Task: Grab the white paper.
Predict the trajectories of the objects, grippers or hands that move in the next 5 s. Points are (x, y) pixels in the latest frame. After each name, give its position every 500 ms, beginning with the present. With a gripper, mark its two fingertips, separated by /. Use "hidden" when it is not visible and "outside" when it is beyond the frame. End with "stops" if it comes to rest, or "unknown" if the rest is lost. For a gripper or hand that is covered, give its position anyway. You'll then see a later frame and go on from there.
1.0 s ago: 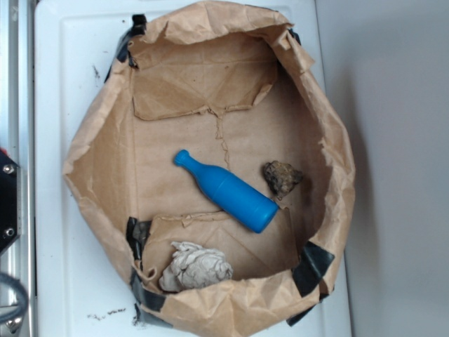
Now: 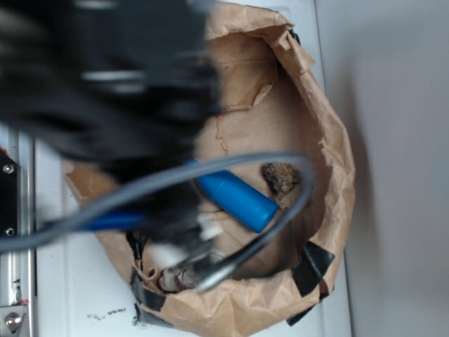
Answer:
crumpled white paper: (196, 269) (196, 269) (196, 269) (194, 271) (191, 272) (187, 273) (183, 275) (176, 279) (174, 278) (173, 278) (169, 280)
blue plastic bottle: (230, 193) (230, 193) (230, 193) (230, 193) hidden hidden hidden (243, 188) stops
black robot gripper: (195, 249)/(172, 200) (262, 238)/(224, 194) (279, 197)/(246, 165) (248, 248)/(222, 200) (246, 265)/(222, 213) (250, 273)/(228, 220) (247, 278)/(227, 226) (233, 280)/(216, 228) (245, 258)/(223, 205) (238, 251)/(217, 197) (189, 284)/(179, 225)

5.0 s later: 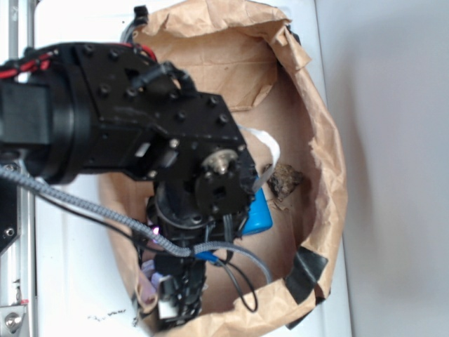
crumpled white paper: (169, 280) (169, 280) (171, 278) (172, 278) (175, 277) (174, 280) (171, 280) (167, 281) (168, 280) (183, 269) (206, 241)
black robot gripper: (189, 284)/(179, 225) (202, 288)/(191, 232) (213, 288)/(200, 235) (211, 276)/(199, 226) (277, 198)/(246, 154) (251, 216)/(224, 166) (224, 242)/(203, 192) (197, 272)/(181, 221) (172, 289)/(161, 247) (182, 279)/(174, 250) (202, 254)/(194, 225)

